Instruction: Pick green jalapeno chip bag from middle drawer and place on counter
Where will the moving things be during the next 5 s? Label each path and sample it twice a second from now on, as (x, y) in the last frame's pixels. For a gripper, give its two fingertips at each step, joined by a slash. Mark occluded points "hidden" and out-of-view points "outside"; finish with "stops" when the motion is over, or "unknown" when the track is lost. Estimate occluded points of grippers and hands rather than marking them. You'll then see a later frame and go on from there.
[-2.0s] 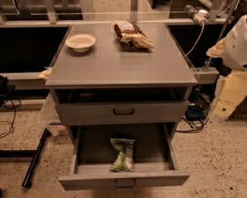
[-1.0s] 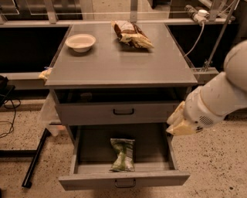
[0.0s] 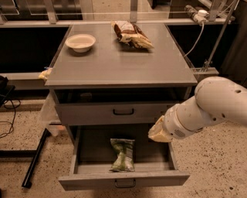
robot gripper: (149, 137)/(149, 133) (142, 138)/(142, 135) (131, 138)/(131, 135) (123, 142)/(123, 139) (118, 146)/(118, 142) (118, 158)/(121, 133) (119, 163)/(123, 131) (119, 165)/(124, 132) (120, 167)/(125, 134) (119, 162)/(124, 137) (118, 158)/(123, 141)

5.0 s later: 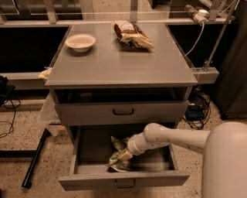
green jalapeno chip bag: (120, 155) (127, 154) (138, 154) (153, 142) (156, 120) (155, 101) (154, 98) (157, 80) (155, 63) (149, 48) (145, 47)
robot gripper: (118, 158)/(123, 141) (124, 155)/(129, 140) (137, 152)/(140, 138) (151, 140)/(155, 125) (154, 116)/(158, 102) (152, 96)/(156, 83) (151, 93)/(154, 80) (151, 74)/(153, 62) (148, 57)/(150, 45) (144, 40)/(145, 29) (143, 38)/(144, 23)

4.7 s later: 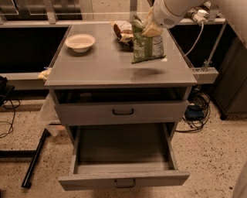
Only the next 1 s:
green jalapeno chip bag: (147, 43) (144, 49) (142, 56)
robot gripper: (142, 34)/(144, 24) (143, 39)/(144, 23) (144, 44)/(144, 22)

